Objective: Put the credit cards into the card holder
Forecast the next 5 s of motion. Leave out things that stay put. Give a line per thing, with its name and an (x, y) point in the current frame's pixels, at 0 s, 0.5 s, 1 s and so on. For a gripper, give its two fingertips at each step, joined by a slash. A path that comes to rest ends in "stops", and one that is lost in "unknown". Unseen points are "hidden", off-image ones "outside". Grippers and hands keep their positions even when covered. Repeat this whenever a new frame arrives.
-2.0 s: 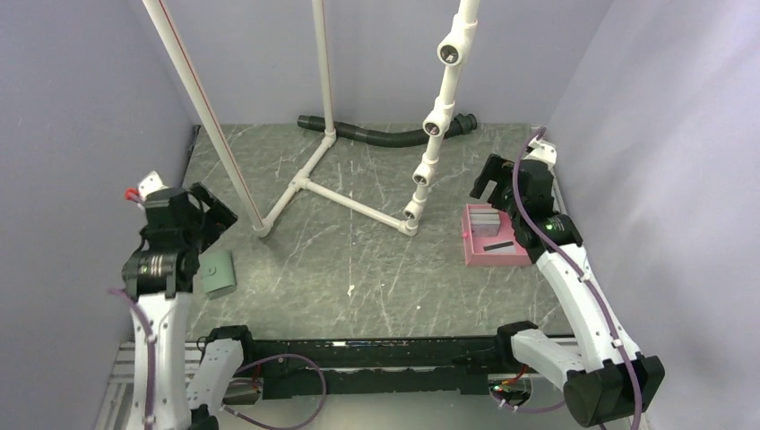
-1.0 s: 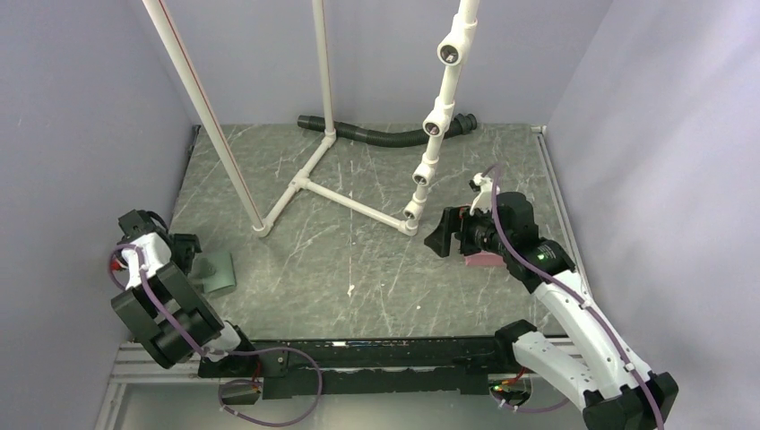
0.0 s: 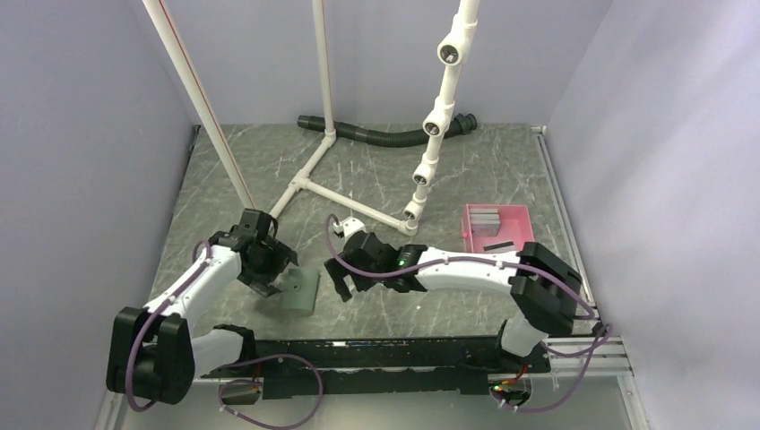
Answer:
green card holder: (300, 290) (300, 290) (331, 284) (340, 283) (340, 283) (340, 283) (340, 283) (339, 281) (335, 283) (327, 284) (322, 285)
robot's left gripper: (278, 289)/(294, 264) (277, 287)/(288, 274) (316, 283)/(322, 274) (310, 278)/(325, 268) (329, 277)/(341, 273) (329, 276)/(340, 274) (333, 275)/(333, 275) (327, 266)/(327, 266) (328, 268)/(328, 268) (283, 297)/(283, 297) (283, 298)/(283, 298)
robot's right gripper: (338, 287)/(366, 269) (314, 280)/(333, 277) (335, 278)/(346, 277) (343, 276)/(356, 273) (347, 276)/(353, 275) (347, 276)/(353, 275) (346, 275)/(355, 273) (346, 276)/(370, 262) (354, 272)/(372, 262) (336, 287)/(353, 280) (335, 279)/(348, 276)

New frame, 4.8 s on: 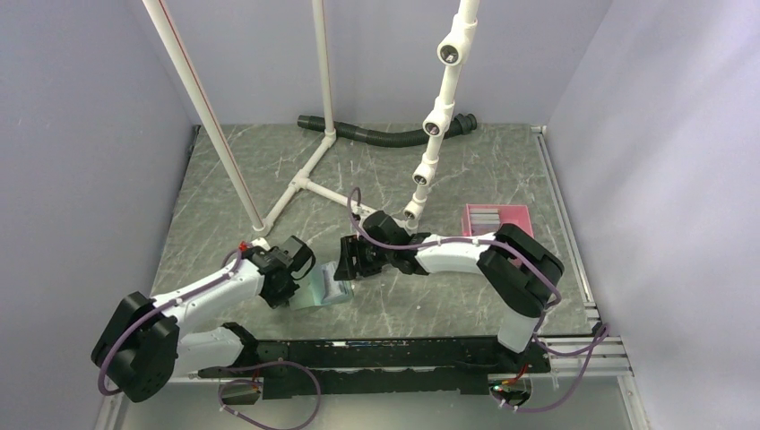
green card holder: (322, 285) (322, 285) (336, 280) (359, 272) (363, 269) stops
robot's left gripper: (282, 298)/(282, 298) (285, 299)/(285, 299) (298, 294)/(298, 294) (320, 278)/(331, 271) (311, 277)/(336, 264) (324, 270)/(343, 259) (350, 262)/(353, 259) (352, 266)/(353, 266) (351, 267)/(353, 266) (345, 269)/(347, 268) (344, 269)/(346, 269)
robot's right gripper: (335, 277)/(350, 274) (333, 283)/(347, 280) (333, 276)/(341, 274) (332, 276)/(342, 273) (349, 273)/(369, 264) (353, 270)/(367, 263) (361, 266)/(368, 264) (391, 264)/(411, 257) (360, 254)/(372, 248) (382, 271)/(390, 267) (373, 272)/(386, 265)

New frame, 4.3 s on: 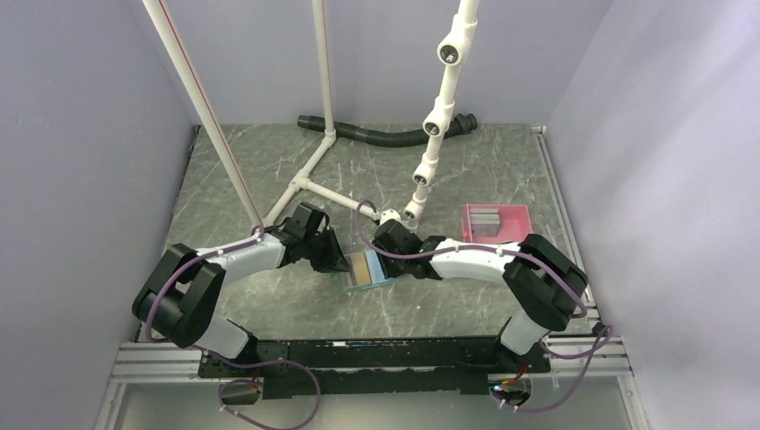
robot's left gripper: (347, 268)/(349, 267) (344, 269)/(346, 269) (333, 274)/(344, 271) (355, 261)/(362, 258) (349, 272)/(352, 271) (346, 272)/(353, 269) (339, 243)/(358, 239) (335, 251)/(354, 250) stops
robot's right gripper: (383, 269)/(391, 265) (374, 272)/(385, 266) (374, 270)/(390, 261) (378, 268)/(389, 263) (371, 269)/(377, 267) (380, 265)/(386, 263) (461, 231)/(476, 235) (477, 215)/(495, 239) (483, 205)/(492, 229) stops

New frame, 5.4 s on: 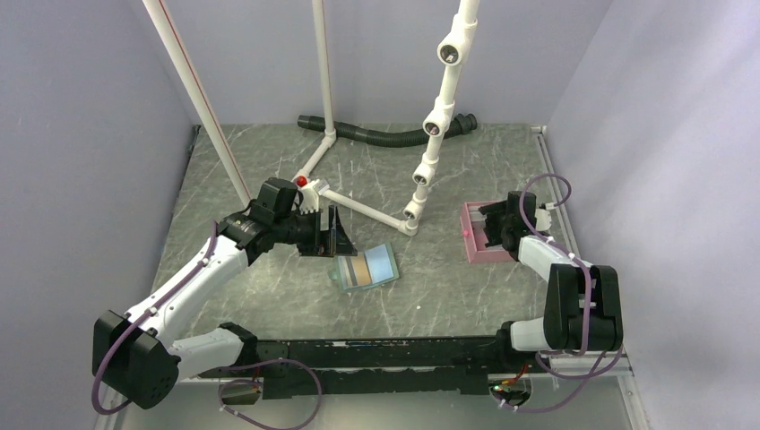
grey credit card with black stripe: (499, 244) (498, 242) (498, 240) (490, 233) (466, 231) (397, 266) (373, 254) (373, 261) stops
robot's left gripper: (335, 253)/(356, 252) (335, 253)/(356, 252) (335, 253)/(356, 252) (336, 253)/(357, 252) (338, 258)/(360, 255) (356, 272)/(369, 267) (335, 277)/(357, 269) (319, 283)/(341, 275) (309, 277)/(323, 270) (306, 272)/(325, 262) (353, 259)/(356, 257)
robot's right gripper: (483, 209)/(487, 227) (484, 208)/(487, 222) (486, 212)/(487, 218) (489, 216)/(489, 216) (492, 215)/(492, 215) (397, 267)/(397, 266) (375, 254)/(375, 254) stops

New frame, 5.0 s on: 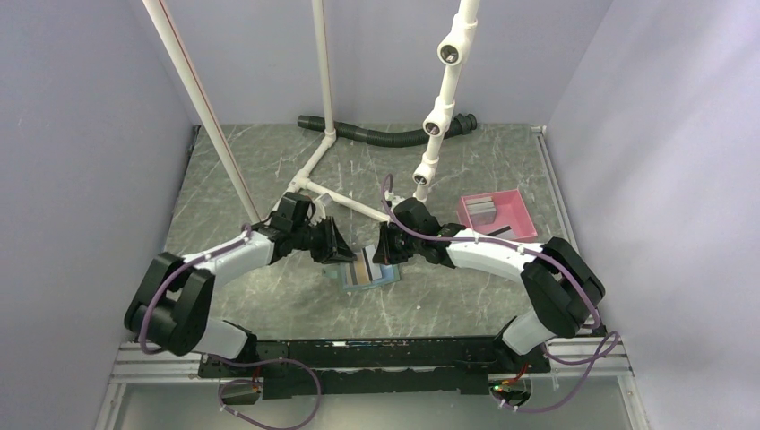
robot's left gripper: (353, 259)/(356, 257) (351, 270)/(352, 270) (348, 275)/(348, 274) stops

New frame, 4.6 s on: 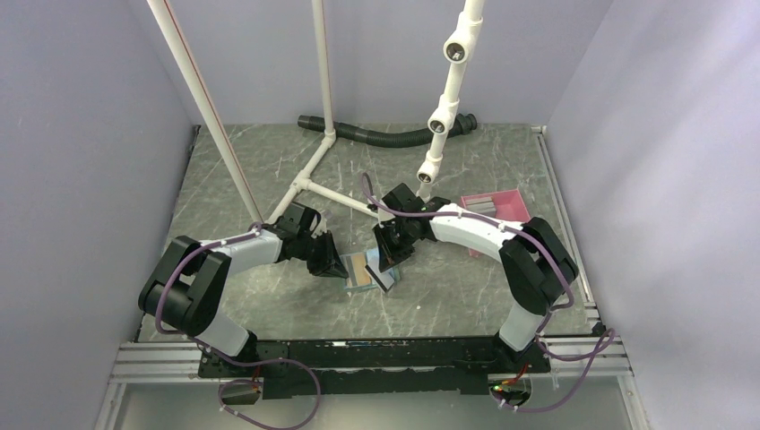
green card holder: (369, 270) (369, 270) (369, 270) (368, 269) (366, 267) (364, 265) (362, 265) (360, 265) (357, 265) (353, 265) (351, 266)
grey credit card with black stripe: (384, 273) (381, 270) (379, 267) (375, 265) (370, 261) (367, 259) (366, 258) (364, 257) (361, 256) (358, 255) (354, 257)
robot's left gripper: (346, 275)/(347, 274) (345, 276)/(346, 275) (345, 276)/(346, 275) (344, 276)/(345, 276) (345, 277)/(346, 276) (341, 280)/(343, 279) (319, 277)/(339, 269) (313, 285)/(335, 277) (314, 279)/(327, 274) (316, 288)/(316, 288) (316, 290)/(316, 290)
robot's right gripper: (381, 270)/(381, 270) (383, 268)/(383, 268) (382, 266)/(382, 266) (375, 261)/(375, 261) (371, 256)/(371, 256) (369, 253)/(369, 253) (367, 253)/(367, 253) (365, 253)/(365, 253) (362, 253)/(363, 253) (360, 251)/(360, 251) (355, 251)/(355, 251)

